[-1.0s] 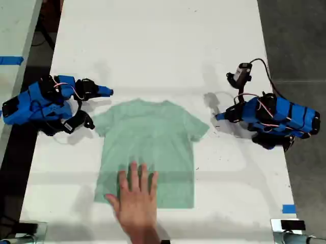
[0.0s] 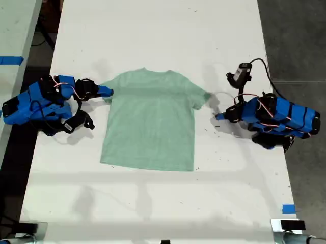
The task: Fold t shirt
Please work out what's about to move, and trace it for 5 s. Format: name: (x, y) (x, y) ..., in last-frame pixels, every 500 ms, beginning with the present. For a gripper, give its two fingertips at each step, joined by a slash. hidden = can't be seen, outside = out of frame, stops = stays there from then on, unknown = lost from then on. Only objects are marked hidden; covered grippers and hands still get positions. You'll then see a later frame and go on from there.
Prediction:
robot's left gripper: (112, 94)/(112, 94) (112, 94)/(113, 94) (113, 95)/(119, 88) (114, 95)/(117, 91) (114, 96)/(117, 93) (114, 97)/(117, 93) (114, 97)/(117, 93) (111, 89)/(112, 88) stops
robot's right gripper: (220, 117)/(219, 117) (220, 117)/(219, 117) (223, 100)/(222, 100) (214, 94)/(202, 95) (207, 88)/(206, 88) (168, 99)/(164, 102) (200, 86)/(200, 86) (211, 114)/(208, 115) (215, 116)/(210, 116) stops

